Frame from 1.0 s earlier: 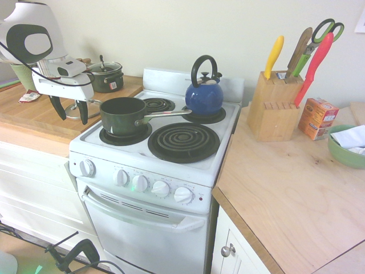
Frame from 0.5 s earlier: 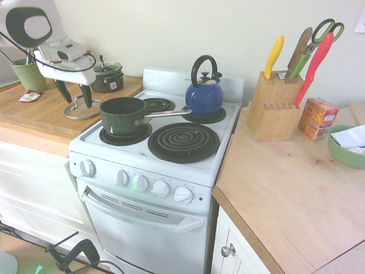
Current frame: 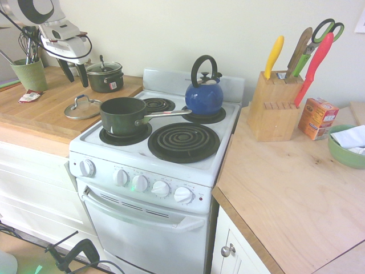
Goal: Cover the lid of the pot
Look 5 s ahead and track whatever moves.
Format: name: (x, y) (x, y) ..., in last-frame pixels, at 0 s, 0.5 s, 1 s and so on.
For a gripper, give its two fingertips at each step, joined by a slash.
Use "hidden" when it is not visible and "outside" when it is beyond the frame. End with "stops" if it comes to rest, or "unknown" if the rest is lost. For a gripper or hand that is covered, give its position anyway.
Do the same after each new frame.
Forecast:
glass pot lid with blue-taped handle: (83, 108) (83, 108) (83, 108) (83, 108) (83, 108) (83, 108) (85, 106) (89, 84) (98, 75) (111, 82) (123, 92)
gripper: (86, 84)/(73, 80) (81, 94)/(72, 90) (84, 104)/(75, 99) (87, 105)/(78, 100) (85, 104)/(80, 102) (87, 102)/(85, 101) (89, 101)/(89, 101) (89, 80)/(89, 80) (98, 66)/(98, 66) (114, 75)/(114, 75) (124, 84)/(124, 84)

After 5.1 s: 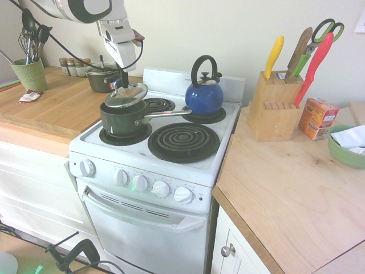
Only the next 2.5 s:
glass pot lid with blue-taped handle: (126, 94) (126, 97) (124, 95) (122, 97) (120, 101) (121, 104)
gripper: (126, 87)/(126, 87) (127, 90)/(127, 90) (125, 88)/(125, 88) (122, 88)/(122, 88) (121, 93)/(121, 93) (123, 97)/(123, 97)

